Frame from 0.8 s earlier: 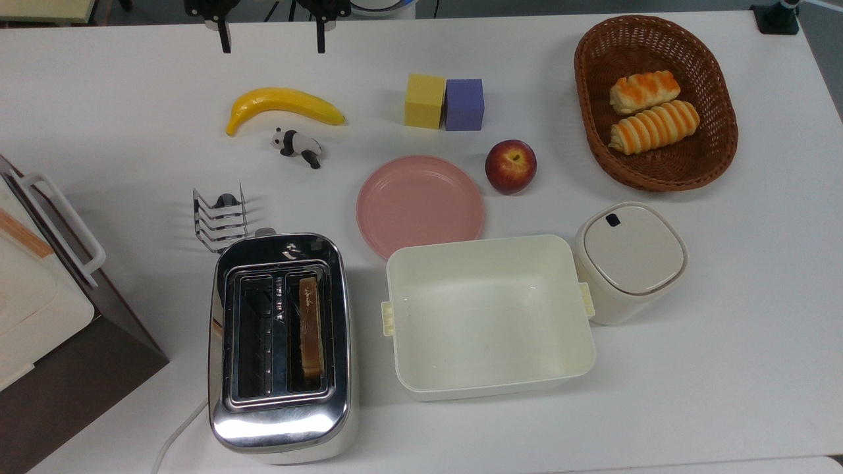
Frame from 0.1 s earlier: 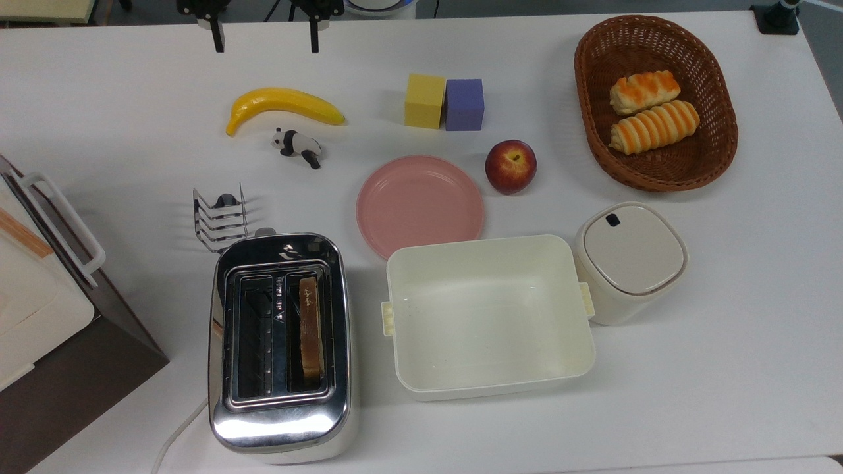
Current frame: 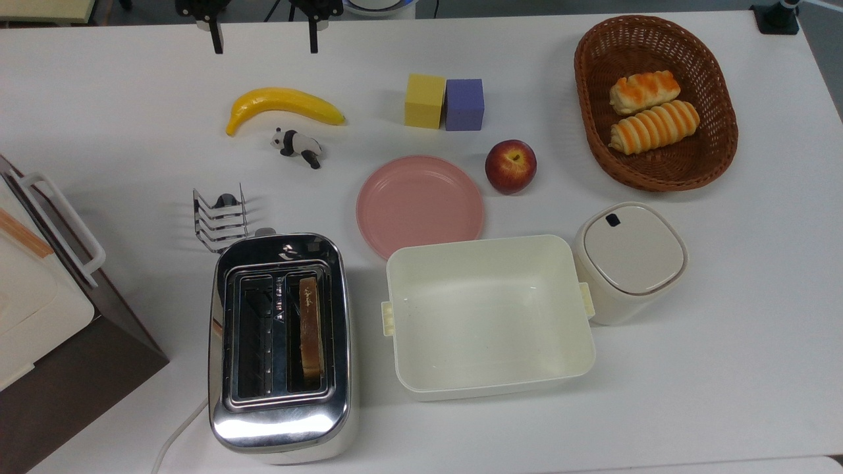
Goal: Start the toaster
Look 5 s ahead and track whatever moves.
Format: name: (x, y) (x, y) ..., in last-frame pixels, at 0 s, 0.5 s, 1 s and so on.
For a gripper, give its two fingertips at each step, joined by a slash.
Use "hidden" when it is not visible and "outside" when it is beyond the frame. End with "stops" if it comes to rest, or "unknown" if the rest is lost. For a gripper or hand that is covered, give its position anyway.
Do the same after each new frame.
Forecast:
gripper: (223, 49)/(308, 48) (229, 56)/(306, 54) (258, 66)/(280, 65) (270, 69)/(271, 69) (280, 130)/(281, 130) (283, 192)/(283, 192) (278, 220)/(279, 220) (271, 222)/(272, 222) (261, 236)/(262, 236) (259, 238)/(260, 238) (259, 243)/(260, 243)

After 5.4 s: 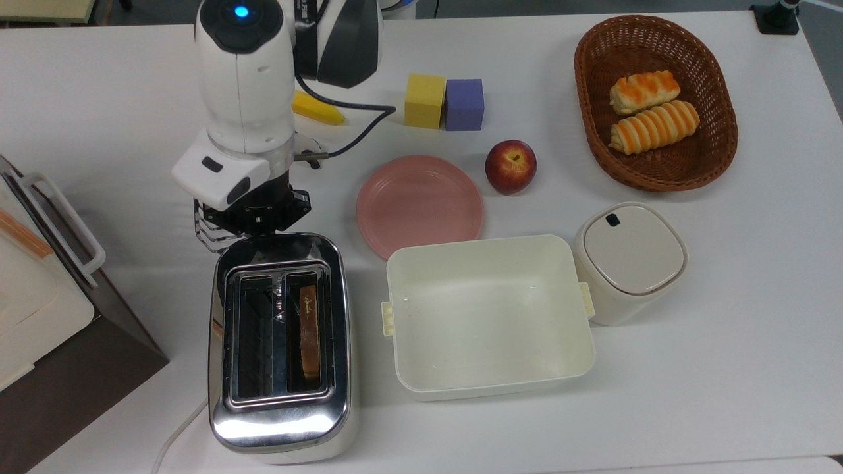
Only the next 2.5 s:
gripper: (261, 246)/(261, 246) (263, 254)/(264, 253) (263, 254)/(264, 254) (255, 246)/(255, 246) (239, 152)/(239, 152) (271, 73)/(272, 73)

